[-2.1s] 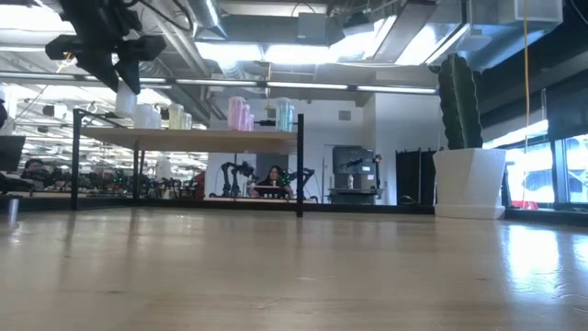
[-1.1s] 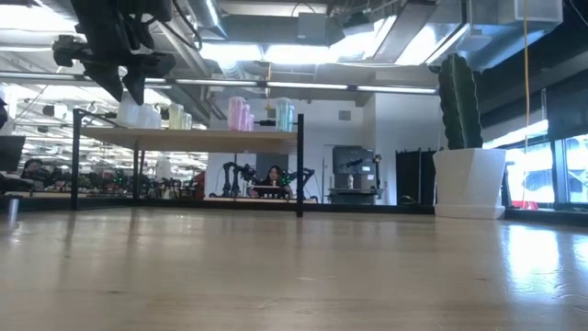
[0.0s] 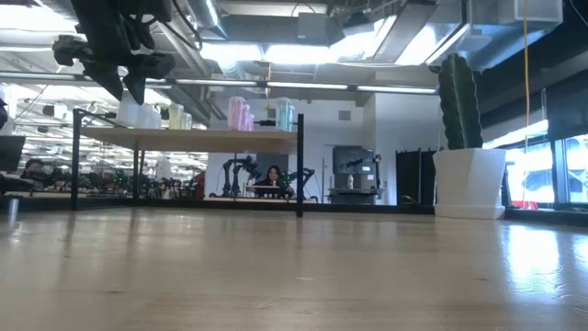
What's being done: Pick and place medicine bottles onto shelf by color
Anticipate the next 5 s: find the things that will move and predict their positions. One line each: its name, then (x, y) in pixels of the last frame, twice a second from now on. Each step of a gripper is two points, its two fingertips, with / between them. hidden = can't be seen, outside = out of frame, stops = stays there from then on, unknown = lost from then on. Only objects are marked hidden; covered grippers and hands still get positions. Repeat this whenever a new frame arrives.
robot's left gripper: (127, 100)/(141, 103) (126, 100)/(142, 103) (126, 101)/(142, 104) (127, 100)/(142, 103) (126, 100)/(143, 103) (125, 103)/(142, 106) (126, 99)/(143, 102) (127, 94)/(144, 98) (151, 58)/(165, 60) (172, 20)/(178, 13) outside

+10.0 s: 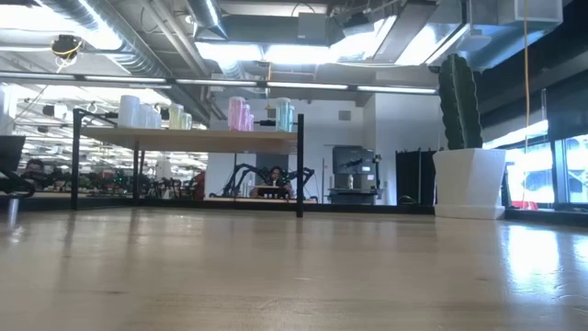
yellow medicine bottle: hidden hidden hidden (337, 164) (348, 182) (358, 200) stops
robot's left gripper: outside outside outside outside outside outside outside outside outside (319, 52)/(328, 34) (342, 127)/(356, 121)
robot's right gripper: outside (488, 72)/(477, 87) (336, 124)/(339, 133) (333, 150)/(337, 155) (361, 183)/(363, 184) (358, 183)/(360, 184) (352, 156)/(355, 161) (335, 52)/(339, 66) outside outside outside

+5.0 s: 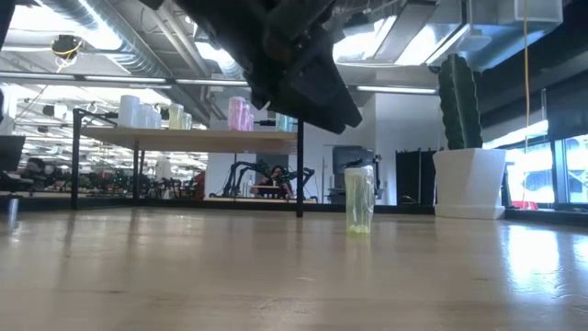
yellow medicine bottle: (359, 200) (359, 200) (359, 200) (359, 200) (359, 200) (359, 200) (359, 200) (359, 199) (353, 173) (307, 87) (239, 24)
robot's left gripper: (342, 127)/(356, 121) (343, 132)/(357, 125) (343, 135)/(356, 127) (343, 140)/(357, 132) (347, 157)/(367, 149) (354, 171)/(375, 167) (356, 183)/(375, 181) (360, 182)/(373, 180) (362, 171)/(371, 168) (322, 64)/(329, 51) (223, 6)/outside

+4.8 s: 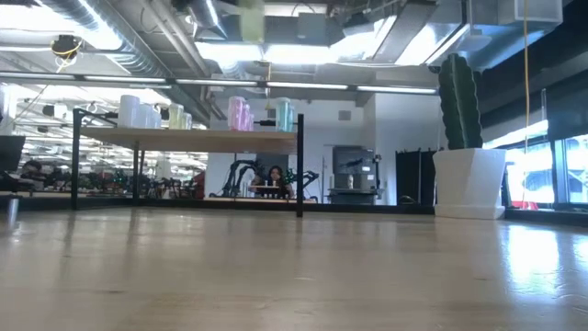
yellow medicine bottle: (252, 13) (220, 40) (187, 67) (167, 88) (165, 96) (165, 98) (167, 102) (168, 106) (168, 109) stops
robot's left gripper: (259, 6)/outside (183, 35)/(190, 29) (165, 63)/(176, 61) (165, 82)/(177, 82) (162, 90)/(174, 91) (164, 90)/(176, 90) (167, 95)/(178, 95) (166, 96)/(178, 97) (165, 101)/(177, 102) stops

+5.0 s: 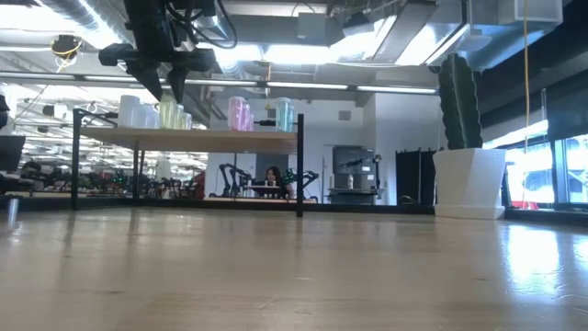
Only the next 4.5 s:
robot's left gripper: (164, 100)/(179, 102) (163, 94)/(179, 94) (174, 61)/(177, 60) outside outside outside outside outside (138, 2)/(138, 2) (139, 1)/(139, 1)

